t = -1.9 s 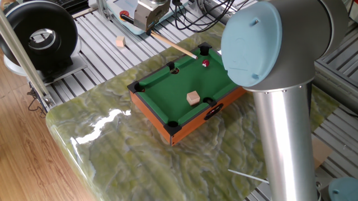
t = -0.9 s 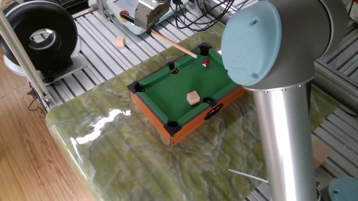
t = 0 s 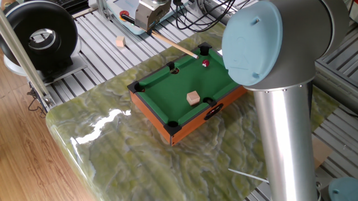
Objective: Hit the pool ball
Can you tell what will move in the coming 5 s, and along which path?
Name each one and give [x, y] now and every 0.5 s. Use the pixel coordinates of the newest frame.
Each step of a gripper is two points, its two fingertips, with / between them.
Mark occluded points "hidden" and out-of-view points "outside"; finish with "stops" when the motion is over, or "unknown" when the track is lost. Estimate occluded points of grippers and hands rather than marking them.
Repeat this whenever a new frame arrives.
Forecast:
wooden cue stick with black handle: [160, 37] [160, 37] [160, 37] [162, 38] [165, 39] [167, 40] [166, 37] [163, 35] [161, 34] [161, 34] [163, 36]
gripper: [149, 33]/[150, 32] [149, 33]/[150, 32] [150, 33]/[151, 32] [151, 33]/[152, 32] [154, 35]/[155, 34] [158, 37]/[159, 36] [155, 33]/[157, 32] [153, 31]/[154, 30] [151, 29]/[152, 29] [151, 29]/[152, 28] [154, 32]/[155, 31]

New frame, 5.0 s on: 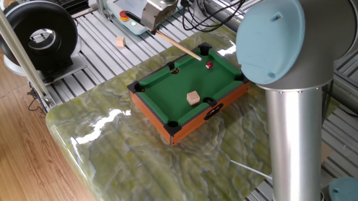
dark red pool ball: [209, 65] [209, 65] [210, 65] [211, 66] [217, 68] stops
wooden cue stick with black handle: [163, 36] [165, 38] [166, 38] [168, 40] [170, 42] [164, 38] [164, 36] [168, 37] [172, 40] stops
gripper: [154, 32]/[155, 31] [155, 33]/[156, 32] [156, 34]/[157, 33] [157, 34]/[158, 33] [162, 39]/[163, 38] [154, 35]/[155, 34] [153, 32]/[154, 31] [159, 32]/[160, 32] [162, 36]/[163, 35] stops

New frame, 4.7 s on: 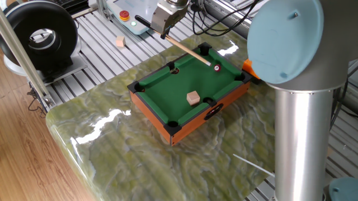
dark red pool ball: [218, 68] [218, 68] [223, 70] [226, 71] stops
wooden cue stick with black handle: [173, 41] [174, 40] [179, 45] [180, 44] [178, 41] [177, 38] [180, 39] [183, 40] [185, 40] [187, 40] [183, 39]
gripper: [163, 36]/[164, 35] [164, 36]/[165, 35] [169, 41]/[171, 40] [169, 41]/[170, 41] [167, 36]/[168, 35] [167, 34]/[168, 33] [171, 35]/[172, 34] [173, 35]/[174, 34] [175, 35]/[176, 34] [178, 36]/[179, 36] [173, 33]/[174, 32]

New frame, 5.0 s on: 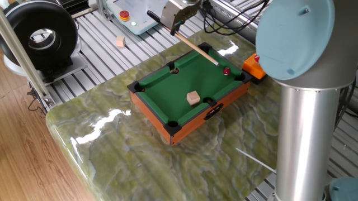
dark red pool ball: [227, 71] [227, 71] [227, 71] [227, 71] [228, 73] [229, 73] [231, 75] [233, 76] hidden hidden hidden
wooden cue stick with black handle: [183, 39] [180, 36] [182, 39] [186, 43] [189, 45] [190, 45] [192, 46] [194, 47] [190, 45] [185, 42] [177, 41]
gripper: [173, 33]/[174, 33] [170, 30]/[171, 30] [173, 34]/[174, 33] [175, 37]/[176, 37] [178, 39]/[179, 38] [179, 39]/[181, 39] [180, 40]/[182, 40] [183, 42]/[184, 41] [181, 42]/[183, 42] [174, 38]/[175, 38] [160, 38]/[161, 37]

